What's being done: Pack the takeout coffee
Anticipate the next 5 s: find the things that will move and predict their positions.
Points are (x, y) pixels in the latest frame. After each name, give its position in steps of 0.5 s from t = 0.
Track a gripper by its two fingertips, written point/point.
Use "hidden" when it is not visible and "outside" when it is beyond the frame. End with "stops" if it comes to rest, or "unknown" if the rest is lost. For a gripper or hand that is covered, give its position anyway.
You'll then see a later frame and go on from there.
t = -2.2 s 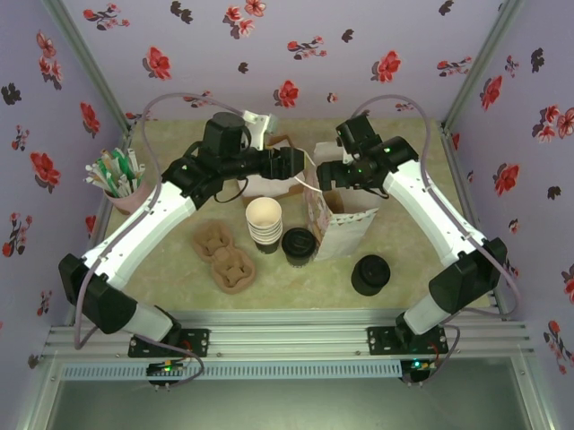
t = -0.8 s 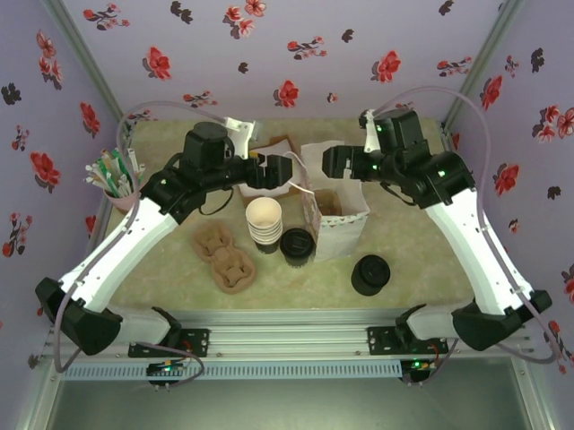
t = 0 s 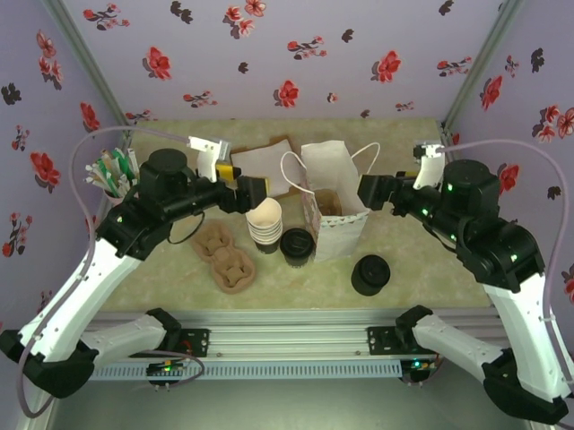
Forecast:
printed white paper bag: (335, 202) (335, 202) (335, 202) (335, 202) (333, 198) (332, 191) stops
robot's left gripper: (241, 171)/(268, 180) (228, 195)/(256, 204) (233, 198)/(261, 206) (234, 197)/(263, 204) (236, 196)/(264, 203) (237, 196)/(265, 204) (226, 195)/(254, 195) (221, 182)/(243, 177) (211, 188)/(234, 183) (196, 208)/(225, 203) (199, 211)/(226, 207)
robot's right gripper: (362, 176)/(395, 175) (337, 215)/(362, 208) (318, 261)/(340, 246) (330, 249)/(352, 240) (342, 233)/(364, 227) (349, 219)/(373, 214) (348, 220)/(375, 214) (344, 238)/(374, 230) (315, 252)/(341, 238) (290, 252)/(313, 233) (287, 253)/(306, 232)

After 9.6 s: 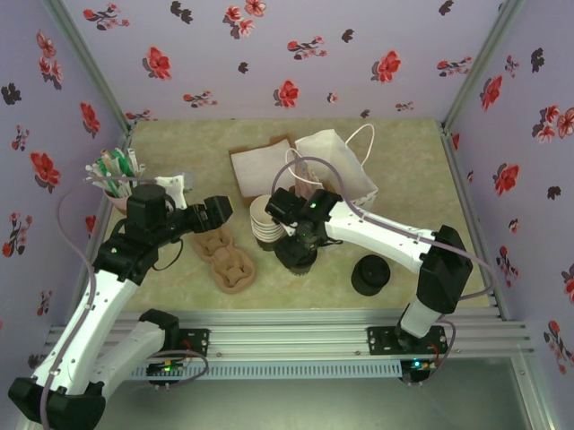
black lidded coffee cup: (300, 254) (300, 254) (300, 254) (300, 254) (300, 254) (300, 254) (300, 254) (300, 254) (301, 256) (304, 255) (309, 241)
robot's left gripper: (204, 206)/(230, 201) (204, 206)/(230, 201) (204, 206)/(230, 201) (204, 207)/(230, 202) (204, 207)/(230, 202) (204, 207)/(230, 202) (205, 207)/(230, 202) (205, 207)/(230, 202) (205, 207)/(230, 202) (205, 205)/(230, 199) (213, 170)/(240, 164)
robot's right gripper: (290, 258)/(312, 241) (289, 257)/(312, 240) (287, 256)/(309, 240) (287, 257)/(310, 240) (288, 255)/(311, 238) (289, 257)/(312, 240) (290, 256)/(311, 240) (290, 256)/(311, 240) (291, 256)/(310, 241) (295, 255)/(316, 241) (303, 245)/(325, 230)

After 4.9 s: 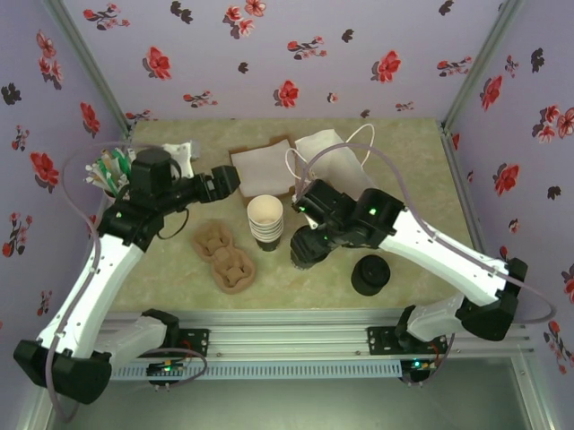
black lidded coffee cup: (308, 246) (315, 221) (339, 184) (349, 160) (343, 166) (340, 179) (352, 190) (352, 193) (348, 193) (345, 195) (344, 196)
robot's left gripper: (212, 178)/(238, 173) (228, 131)/(255, 126) (251, 121)/(276, 116) (268, 122)/(291, 119) (278, 128)/(300, 126) (284, 140)/(306, 138) (290, 144)/(311, 143) (291, 148)/(312, 148) (283, 140)/(305, 140) (270, 144)/(293, 143) (252, 153)/(275, 149)
robot's right gripper: (301, 248)/(323, 233) (313, 225)/(337, 210) (336, 191)/(365, 179) (345, 161)/(377, 153) (332, 163)/(361, 156) (326, 173)/(353, 166) (340, 186)/(367, 180) (340, 189)/(367, 183) (334, 191)/(359, 185) (329, 180)/(354, 174) (331, 192)/(355, 185)

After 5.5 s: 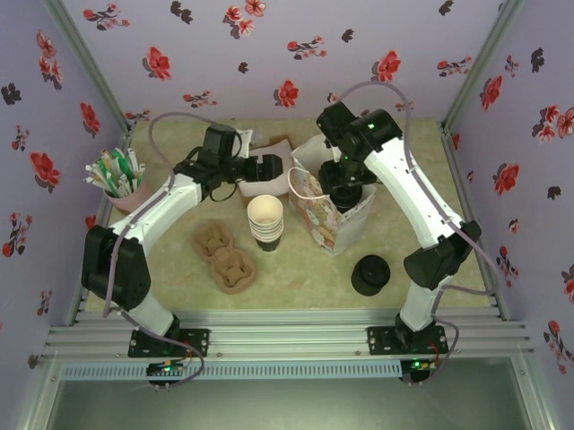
black lidded coffee cup: (344, 196) (346, 198) (347, 201) (347, 202) (345, 204) (344, 205) stops
robot's left gripper: (260, 168)/(281, 166) (267, 175)/(288, 173) (272, 175)/(292, 174) (275, 170)/(295, 168) (275, 171)/(295, 169) (273, 165)/(294, 163) (254, 167)/(280, 166) (234, 175)/(261, 177) (245, 183)/(271, 188) (254, 187)/(280, 193) (256, 187)/(283, 193)
robot's right gripper: (332, 189)/(356, 183) (333, 185)/(358, 179) (337, 196)/(361, 190) (336, 201)/(360, 195) (335, 205)/(358, 198) (334, 209)/(357, 202) stops

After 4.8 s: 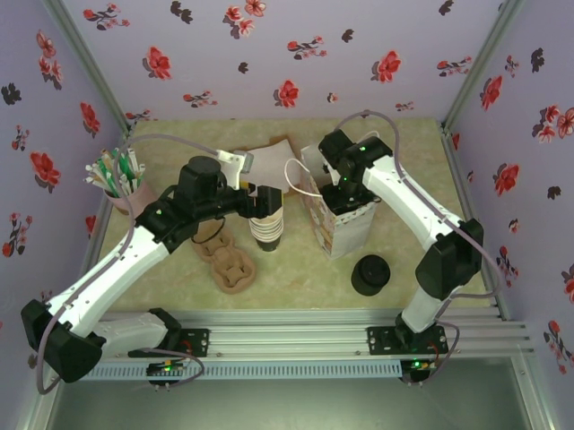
printed white paper bag: (337, 201) (337, 201) (337, 201) (337, 201) (337, 201) (337, 201) (337, 201) (337, 201) (337, 201) (337, 206) (339, 213)

